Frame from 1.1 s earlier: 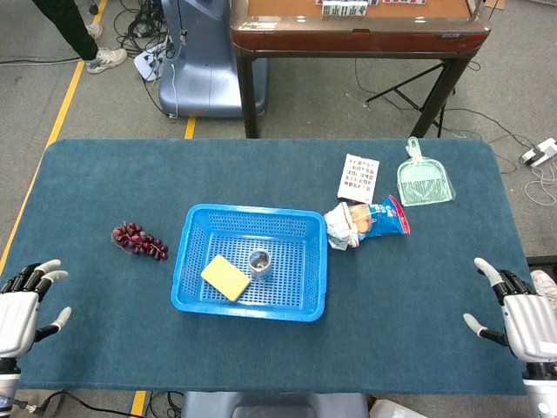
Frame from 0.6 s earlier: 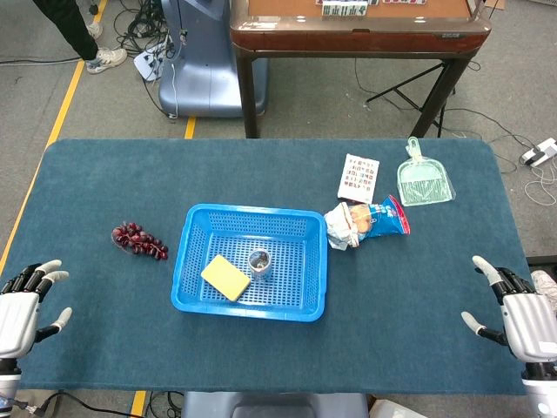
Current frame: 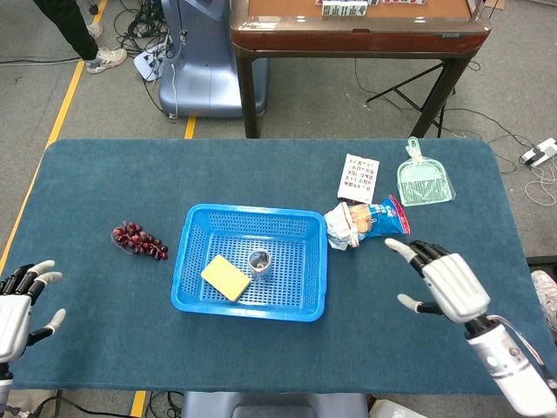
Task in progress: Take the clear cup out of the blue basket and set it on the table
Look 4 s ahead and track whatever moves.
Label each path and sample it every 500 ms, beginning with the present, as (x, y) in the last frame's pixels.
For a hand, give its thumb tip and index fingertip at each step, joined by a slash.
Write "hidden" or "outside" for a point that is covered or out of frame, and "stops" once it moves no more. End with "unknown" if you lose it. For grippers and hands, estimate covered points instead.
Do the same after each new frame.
clear cup: (260, 265) (260, 265) (260, 265) (260, 264) (266, 248) (306, 223) (367, 236) (386, 268) (386, 277)
left robot hand: (64, 310)/(61, 275) (59, 312)/(57, 277) (54, 313)/(51, 277) (48, 315)/(44, 279) (45, 314)/(41, 279) (46, 312)/(42, 277) (51, 311)/(47, 276) (56, 311)/(52, 277) (56, 312)/(53, 277)
right robot hand: (399, 297)/(386, 241) (322, 287)/(288, 238) (274, 281)/(237, 239) (253, 273)/(230, 246) (256, 253)/(250, 242) (292, 228)/(291, 219) (350, 240)/(352, 233) (371, 269)/(372, 262) (378, 281)/(372, 249)

